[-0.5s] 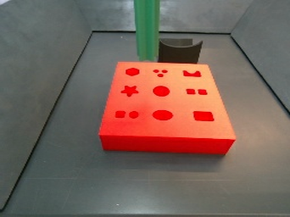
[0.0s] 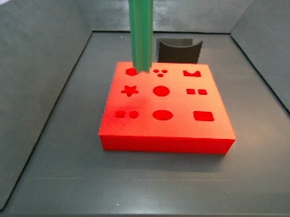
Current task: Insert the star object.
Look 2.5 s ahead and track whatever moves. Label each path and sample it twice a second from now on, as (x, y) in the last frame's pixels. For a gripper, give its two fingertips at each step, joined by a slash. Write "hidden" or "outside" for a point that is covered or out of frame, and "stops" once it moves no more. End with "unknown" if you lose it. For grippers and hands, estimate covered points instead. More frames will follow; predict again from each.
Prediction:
green star-shaped peg: (141, 24) (138, 37) (135, 42) (133, 47) (128, 55) (129, 60)
robot gripper: outside (127, 19)/(152, 15) (126, 27)/(148, 21) (123, 33)/(144, 26) (119, 41)/(139, 34) (120, 46)/(139, 38)

